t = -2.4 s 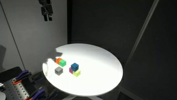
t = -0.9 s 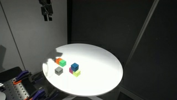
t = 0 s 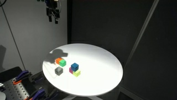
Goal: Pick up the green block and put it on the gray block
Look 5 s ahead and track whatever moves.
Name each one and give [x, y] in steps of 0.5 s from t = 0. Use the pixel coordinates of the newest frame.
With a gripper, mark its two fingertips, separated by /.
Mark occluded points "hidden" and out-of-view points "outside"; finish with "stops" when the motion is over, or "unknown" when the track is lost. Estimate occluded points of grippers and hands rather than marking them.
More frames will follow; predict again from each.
gripper: [56, 24]/[51, 22] [59, 30]/[53, 28] [61, 33]/[55, 30] [63, 35]/[57, 32] [65, 38]/[59, 36] [66, 42]/[60, 40] [66, 45]/[60, 43] [65, 47]/[58, 44] stops

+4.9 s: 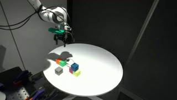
gripper: [65, 47]/[57, 45] [65, 47]/[57, 45] [64, 49]/[56, 48] [64, 49]/[56, 49] [63, 50]/[55, 49] [64, 50]/[55, 50] [63, 50]/[55, 51] [63, 51]/[54, 52] [63, 52]/[55, 53] [63, 54]/[55, 55] [65, 55]/[56, 57]

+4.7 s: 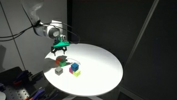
gripper: [64, 54]/[55, 56] [65, 56]/[56, 57] [65, 57]/[57, 59] [66, 59]/[57, 60] [66, 59]/[58, 61] [67, 60]/[58, 62] [67, 61]/[58, 63] [66, 61]/[58, 63] [66, 62]/[60, 63] [66, 62]/[61, 63] [66, 62]/[61, 63]

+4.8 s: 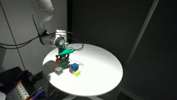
green block: [62, 63] [63, 62] [63, 60] [63, 58] [63, 58] [62, 57] [61, 57] [60, 57] stops
gripper: [66, 62]/[61, 63] [66, 61]/[62, 62] [67, 58]/[62, 59] [67, 56]/[62, 57] [66, 54]/[61, 56] [65, 55]/[60, 56] [64, 56]/[59, 56] [61, 57]/[57, 55] stops

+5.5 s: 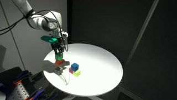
green block: [59, 56] [60, 54] [59, 54] [57, 56] [56, 58] [57, 59] [57, 61] stops
gripper: [60, 56]/[56, 55] [62, 53]/[58, 52] [60, 53]/[56, 51] [57, 56]/[54, 54] [56, 58]/[53, 56] [56, 60]/[54, 57] [56, 61]/[54, 59] stops

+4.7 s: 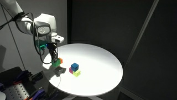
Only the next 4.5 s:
green block: [56, 62] [56, 63] [57, 63] [57, 64] [58, 64] [58, 65] [58, 66] [58, 66] stops
gripper: [55, 62]/[53, 60] [55, 63]/[53, 60] [56, 63]/[54, 60] [56, 63]/[54, 61] [57, 64]/[55, 61] [58, 65]/[55, 62] [57, 66]/[55, 63] stops

